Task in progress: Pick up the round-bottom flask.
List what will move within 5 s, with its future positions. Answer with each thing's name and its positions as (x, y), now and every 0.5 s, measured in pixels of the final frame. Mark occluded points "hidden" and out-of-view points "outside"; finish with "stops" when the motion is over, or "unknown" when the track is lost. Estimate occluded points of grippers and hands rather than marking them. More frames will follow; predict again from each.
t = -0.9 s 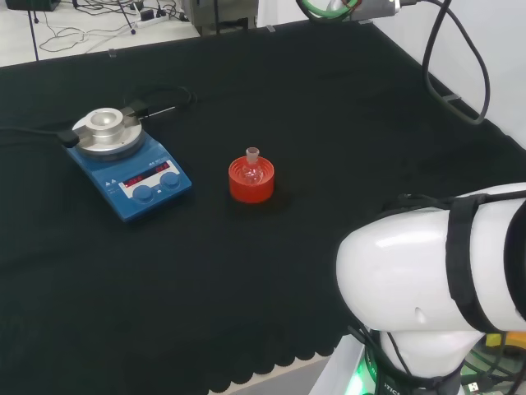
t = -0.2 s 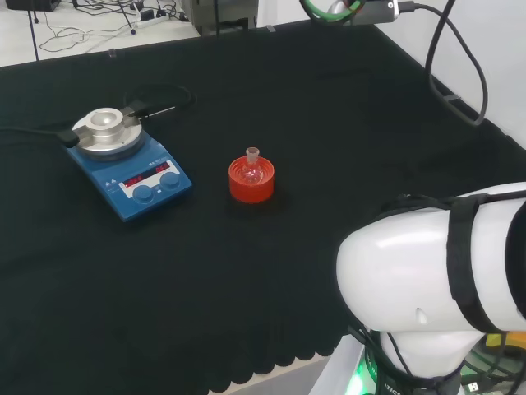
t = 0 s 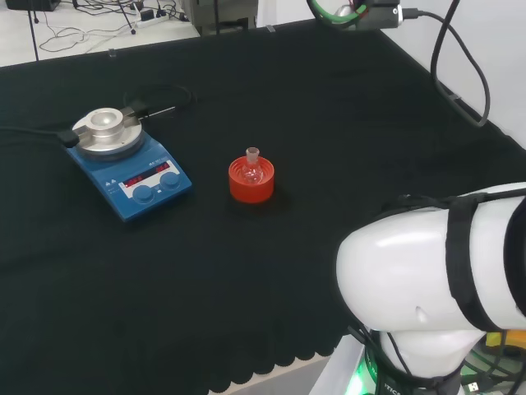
robot's hand: outside outside (286, 24) (279, 56) (267, 115) (259, 137) (251, 145) (253, 144) (257, 149) (254, 153) (253, 157)

